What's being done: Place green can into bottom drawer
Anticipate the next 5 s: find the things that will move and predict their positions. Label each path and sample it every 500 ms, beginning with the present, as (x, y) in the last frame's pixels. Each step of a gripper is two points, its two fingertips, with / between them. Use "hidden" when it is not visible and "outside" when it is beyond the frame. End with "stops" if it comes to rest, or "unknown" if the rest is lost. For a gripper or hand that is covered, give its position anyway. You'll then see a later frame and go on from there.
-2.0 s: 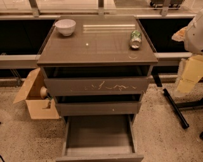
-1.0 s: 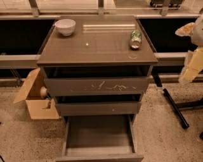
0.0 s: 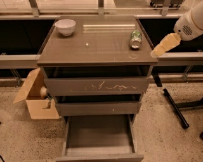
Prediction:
robot gripper: (153, 55)/(178, 28) (148, 50)/(176, 27) (139, 42)/(170, 27) (131, 36)/(163, 28) (126, 34)/(158, 33) (124, 36)/(157, 35) (123, 37)/(156, 37) (123, 36)/(154, 37) (123, 39)/(151, 39) (122, 42)/(147, 40) (125, 41)/(144, 38)

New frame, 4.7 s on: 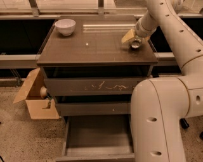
green can: (135, 40) (136, 36) (137, 31) (137, 30) (135, 33) (133, 36) (130, 43) (128, 49) (125, 52) (119, 65) (114, 82)
robot gripper: (122, 43)/(146, 41) (127, 40)/(143, 36) (131, 37)/(141, 31) (133, 36)/(138, 29) (132, 39)/(137, 31) (131, 43)/(135, 34) (129, 50)/(132, 41) (127, 57)/(131, 47) (125, 60)/(128, 50) (121, 75)/(123, 63) (117, 92)/(118, 81)

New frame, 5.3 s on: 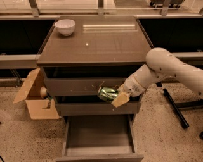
green can: (111, 96) (111, 104) (112, 113) (112, 121) (111, 128) (110, 134) (106, 135) (105, 134) (103, 134) (100, 136) (98, 136)
robot gripper: (113, 105)/(115, 94) (114, 113)/(115, 103) (114, 122)/(116, 112) (114, 130)/(116, 120) (113, 136)/(115, 126) (112, 142)/(113, 132) (108, 143)/(110, 134) (107, 142)/(108, 133) (105, 141)/(106, 132) (103, 143)/(104, 134) (101, 143)/(102, 135)

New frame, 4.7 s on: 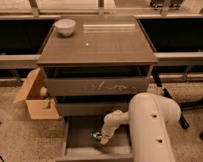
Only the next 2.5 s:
green can: (99, 137) (98, 136) (97, 137) (96, 137) (100, 140) (100, 142)
robot gripper: (102, 144)/(103, 135) (101, 143)/(102, 135) (100, 143)/(101, 135) (99, 145)/(100, 135) (99, 150)/(101, 131) (102, 151)/(104, 130)

